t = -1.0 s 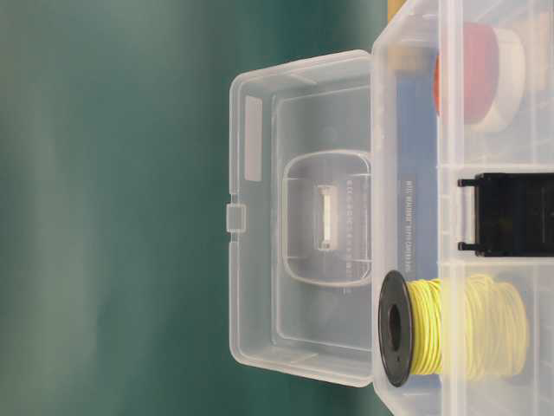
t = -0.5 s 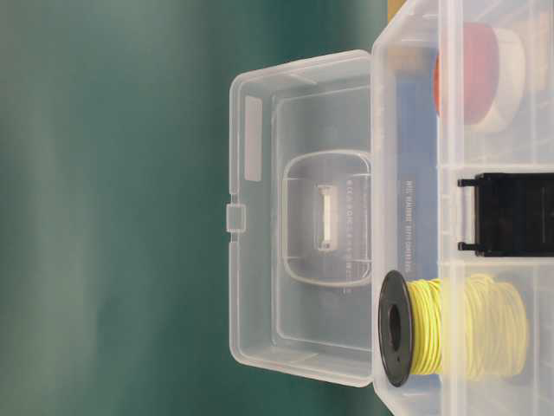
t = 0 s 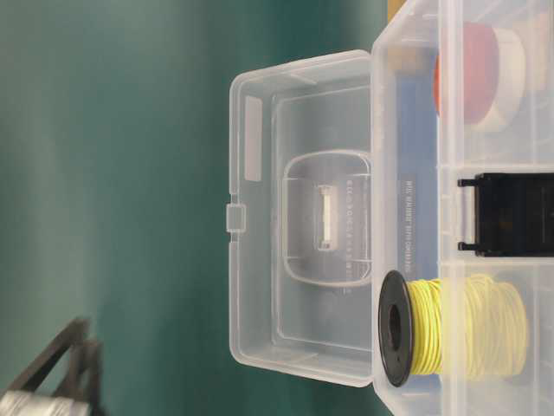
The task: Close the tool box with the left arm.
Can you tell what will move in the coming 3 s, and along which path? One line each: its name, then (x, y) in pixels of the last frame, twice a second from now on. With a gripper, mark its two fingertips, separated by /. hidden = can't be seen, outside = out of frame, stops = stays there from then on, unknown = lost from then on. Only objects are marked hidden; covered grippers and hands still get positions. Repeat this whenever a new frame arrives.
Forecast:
translucent tool box lid: (302, 218) (302, 218) (300, 218) (289, 218) (273, 220) (379, 208) (382, 208)
black robot gripper: (87, 320)/(99, 342) (198, 249)/(194, 277) (252, 256)/(238, 278) (223, 262)/(214, 274) (176, 280)/(179, 295) (260, 378)/(267, 393) (45, 398)/(59, 410)

